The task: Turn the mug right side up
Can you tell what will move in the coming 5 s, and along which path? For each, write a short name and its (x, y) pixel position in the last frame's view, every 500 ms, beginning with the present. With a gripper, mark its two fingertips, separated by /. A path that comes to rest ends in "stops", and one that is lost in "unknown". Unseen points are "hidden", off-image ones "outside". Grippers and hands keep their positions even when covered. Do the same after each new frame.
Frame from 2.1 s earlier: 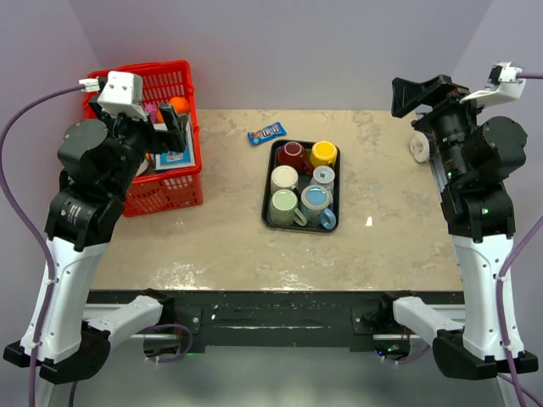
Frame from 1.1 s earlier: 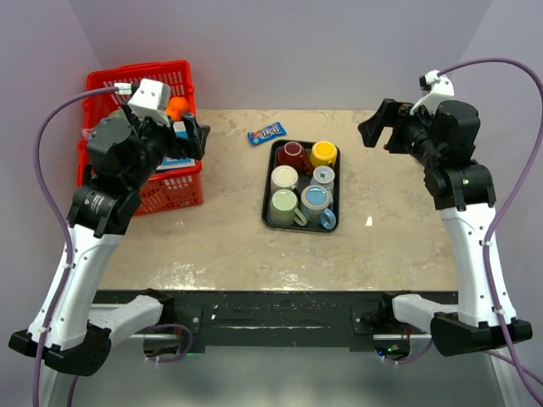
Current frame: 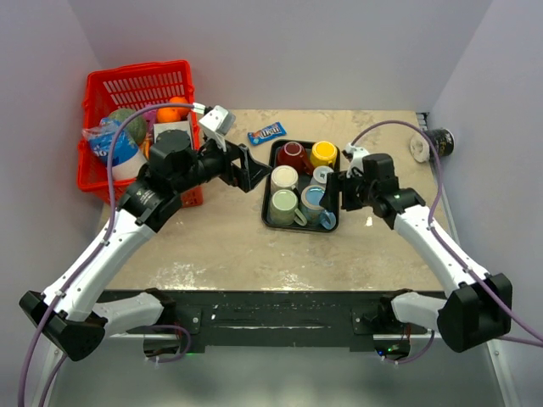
blue butterfly mug: (316, 206) (316, 204) (316, 203) (316, 202) (317, 203) (319, 196) (320, 168) (316, 142) (309, 131) (302, 125) (300, 124)
robot's left gripper: (247, 151)/(271, 168) (247, 150)/(272, 166) (246, 151)/(271, 165) (244, 156)/(270, 168) (243, 157)/(269, 169) (245, 159)/(270, 171) (254, 167)/(276, 179) (284, 181)/(292, 191) (300, 172)/(304, 183) (308, 157)/(308, 164) (313, 160)/(312, 162)
robot's right gripper: (321, 203)/(343, 198) (316, 207)/(330, 204) (314, 214)/(333, 208) (319, 217)/(329, 214) (322, 216)/(327, 215) (324, 212)/(330, 210) (323, 190)/(328, 190) (316, 159)/(321, 160) (312, 145)/(315, 145) (305, 146)/(307, 145) (303, 147)/(305, 146)

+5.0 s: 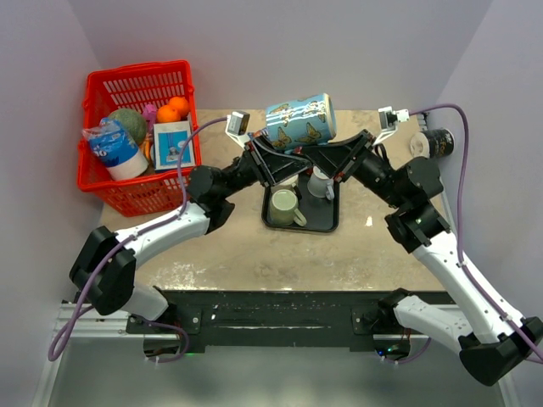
blue butterfly mug: (300, 124) (303, 126) (305, 129) (289, 136) (269, 119) hidden hidden hidden hidden hidden (237, 152)
robot's left gripper: (313, 160)/(312, 162) (313, 162)/(312, 163) (310, 162)/(311, 164) (293, 164)/(297, 165) (263, 148)/(269, 149) (243, 156)/(249, 158) (240, 158)/(246, 159) (236, 172)/(241, 172) (234, 172)/(240, 172) (227, 170)/(246, 169) (234, 156)/(263, 157)
robot's right gripper: (302, 147)/(304, 146) (305, 151)/(307, 149) (304, 152)/(314, 148) (315, 150)/(334, 149) (319, 157)/(342, 161) (321, 163)/(345, 169) (320, 166)/(345, 172) (320, 168)/(345, 174) (318, 169)/(343, 175) (319, 173)/(345, 179) (308, 182)/(335, 179)

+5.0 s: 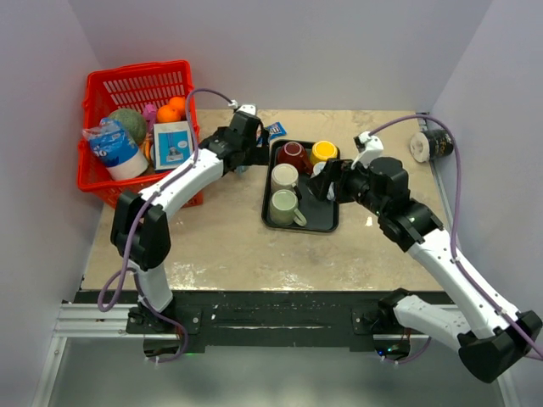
light green mug: (285, 209) (285, 209) (283, 206) (283, 205) (283, 205) (283, 205) (283, 205) (281, 202) (277, 180) (281, 139) (277, 133)
robot's left gripper: (234, 156)/(263, 158) (232, 137)/(265, 140) (235, 148)/(265, 156) (235, 149)/(265, 157) (237, 154)/(266, 163) (236, 157)/(265, 166) (236, 157)/(264, 166) (234, 159)/(261, 169) (233, 154)/(259, 166) (261, 161)/(277, 178) (279, 159)/(282, 176)
robot's right gripper: (308, 182)/(334, 179) (287, 212)/(307, 203) (286, 225)/(297, 218) (285, 218)/(303, 206) (284, 222)/(301, 207) (288, 219)/(298, 208) (293, 215)/(296, 212) (292, 214)/(295, 212) (285, 198)/(289, 196) (286, 159)/(289, 158) (282, 155)/(284, 153)

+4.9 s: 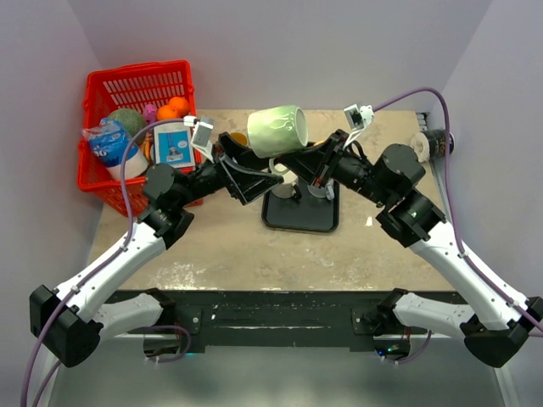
light green mug: (277, 133) (277, 133) (280, 133) (281, 134) (281, 135) (282, 135) (268, 142) (243, 184) (235, 190) stops
robot's left gripper: (278, 159)/(282, 177) (283, 160)/(283, 170) (287, 163)/(286, 167) (289, 163)/(289, 167) (291, 166)/(291, 170) (289, 166)/(290, 169) (268, 166)/(272, 167) (236, 196)/(241, 197) (230, 207)/(234, 208) (232, 204)/(237, 204) (230, 203)/(241, 203)
robot's right gripper: (282, 156)/(284, 154) (282, 155)/(283, 152) (283, 159)/(284, 156) (283, 158)/(285, 156) (284, 158)/(285, 156) (283, 161)/(286, 157) (281, 169)/(302, 158) (298, 170)/(327, 170) (296, 172)/(326, 173) (297, 173)/(327, 174) (298, 177)/(327, 178)

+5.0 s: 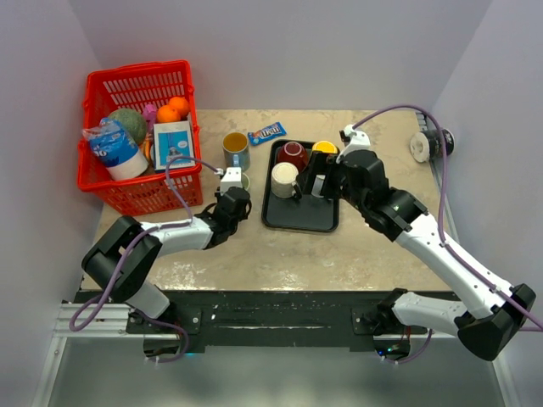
cream mug with black handle: (284, 181) (284, 181) (284, 181) (284, 181) (283, 180) (279, 178) (275, 156) (273, 134) (263, 131) (263, 138) (263, 142)
robot's left gripper: (232, 203)/(240, 203) (224, 199)/(252, 199) (218, 183)/(248, 183) (220, 177)/(250, 178) (219, 178)/(249, 179) (221, 178)/(251, 179) (228, 177)/(258, 181) (253, 172)/(275, 185) (271, 169)/(279, 191) (275, 171)/(278, 183) (274, 169)/(275, 172)
robot's right gripper: (298, 177)/(328, 178) (287, 188)/(316, 185) (279, 197)/(302, 187) (281, 195)/(297, 187) (291, 192)/(293, 191) (288, 191)/(291, 190) (282, 173)/(285, 172) (279, 151)/(282, 150) (269, 156)/(270, 154) (271, 164)/(272, 162) (271, 165)/(271, 162)

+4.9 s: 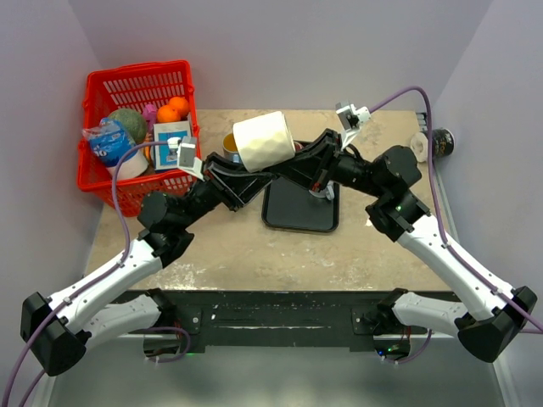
cream mug with black handle: (264, 142) (260, 142) (255, 143) (237, 181) (222, 211) (215, 220) stops
robot's left gripper: (274, 169)/(275, 173) (273, 167)/(274, 171) (258, 169)/(262, 170) (234, 201)/(239, 201) (219, 232)/(224, 232) (213, 241)/(218, 240) (210, 239)/(222, 237) (201, 218)/(230, 211) (201, 202)/(231, 196) stops
robot's right gripper: (271, 165)/(272, 162) (270, 167)/(271, 160) (268, 168)/(283, 155) (288, 168)/(312, 169) (288, 169)/(312, 171) (291, 172)/(315, 174) (298, 179)/(325, 183) (307, 194)/(335, 190) (318, 200)/(339, 194) (321, 191)/(336, 187) (320, 190)/(327, 188)

